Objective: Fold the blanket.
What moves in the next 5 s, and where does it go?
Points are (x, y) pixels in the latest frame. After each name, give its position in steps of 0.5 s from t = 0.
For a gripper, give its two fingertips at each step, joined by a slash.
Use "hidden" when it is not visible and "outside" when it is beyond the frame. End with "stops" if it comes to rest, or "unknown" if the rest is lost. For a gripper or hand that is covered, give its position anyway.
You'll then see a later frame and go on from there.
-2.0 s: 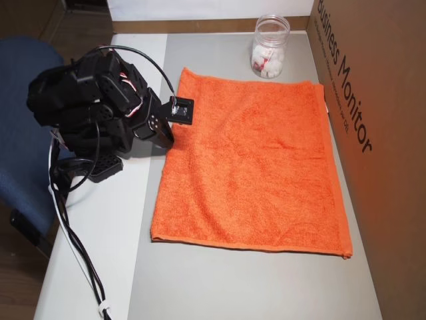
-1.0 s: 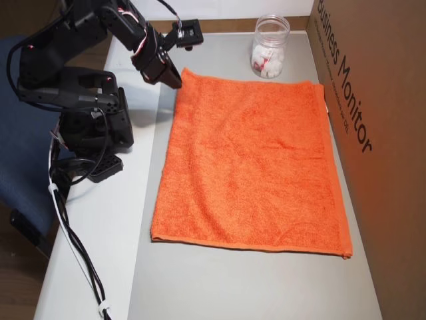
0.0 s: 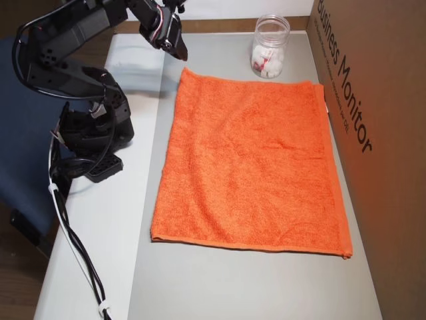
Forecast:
orange towel: (249, 165) (249, 165) (249, 165) (249, 165) (249, 165) (249, 165) (249, 165) (249, 165) (249, 165) (245, 163) (241, 160)
black robot gripper: (186, 60)/(184, 59) (188, 58)/(176, 57) (190, 64)/(175, 63) (191, 74)/(176, 73) (192, 81)/(178, 79) (188, 85)/(177, 83) (183, 83)/(179, 82) (194, 81)/(181, 78) (193, 86)/(184, 80) (187, 82)/(181, 76) (182, 77)/(178, 72)

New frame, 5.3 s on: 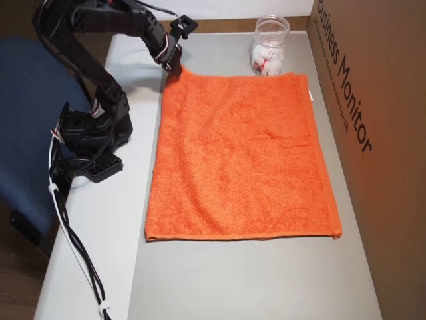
orange towel: (239, 159) (239, 159) (241, 159) (243, 160) (248, 166) (254, 174) (260, 180) (264, 183) (266, 185) stops
black robot gripper: (178, 75)/(176, 70) (192, 76)/(190, 71) (209, 75)/(207, 69) (233, 67)/(231, 60) (262, 81)/(260, 74) (292, 107)/(291, 100) (317, 137)/(316, 129) (323, 194)/(322, 183) (327, 217)/(326, 203) (330, 225)/(329, 213) (329, 246)/(330, 222)

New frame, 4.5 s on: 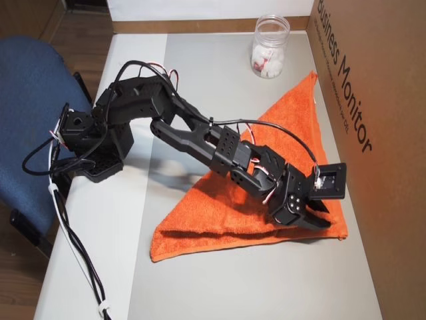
black robot gripper: (330, 225)/(329, 213) (329, 246)/(330, 222) (334, 247)/(336, 213) (310, 247)/(320, 210) (271, 229)/(291, 189) (231, 199)/(250, 161) (193, 198)/(211, 175) (154, 197)/(172, 189) (144, 211)/(164, 211) (150, 227)/(172, 222) (154, 237)/(180, 228)

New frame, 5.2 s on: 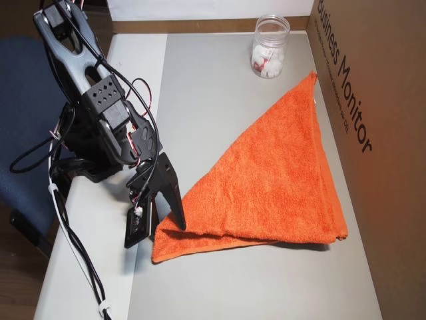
orange towel: (267, 186) (267, 186) (263, 190) (258, 195) (254, 199) (263, 198) (273, 189) (278, 172) (280, 157) (281, 145) (278, 153)
black robot gripper: (156, 239)/(184, 229) (154, 233)/(184, 227) (153, 237)/(177, 234) (151, 241)/(170, 241) (149, 245)/(163, 248) (179, 220)/(196, 218) (221, 170)/(234, 162) (269, 111)/(271, 98) (289, 71)/(286, 57) (290, 41)/(286, 31) (283, 62)/(279, 53)

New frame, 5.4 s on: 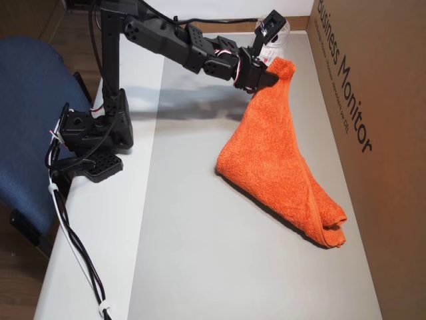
orange towel: (276, 160) (275, 156) (275, 153) stops
black robot gripper: (278, 79)/(274, 71) (274, 79)/(271, 70) (271, 78)/(268, 70) (273, 71)/(270, 67) (269, 81)/(266, 75) (258, 80)/(256, 76) (250, 71)/(249, 69) (249, 76)/(249, 74) (243, 93)/(243, 89) (233, 109)/(234, 105) (218, 117)/(220, 113)

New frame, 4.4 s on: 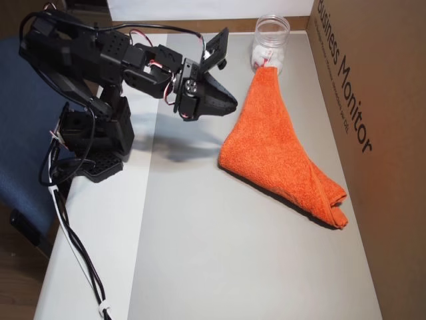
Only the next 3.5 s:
black robot gripper: (236, 108)/(237, 104) (221, 115)/(223, 111) (206, 126)/(208, 122) (191, 137)/(194, 133) (180, 149)/(183, 145) (172, 155)/(174, 152) stops

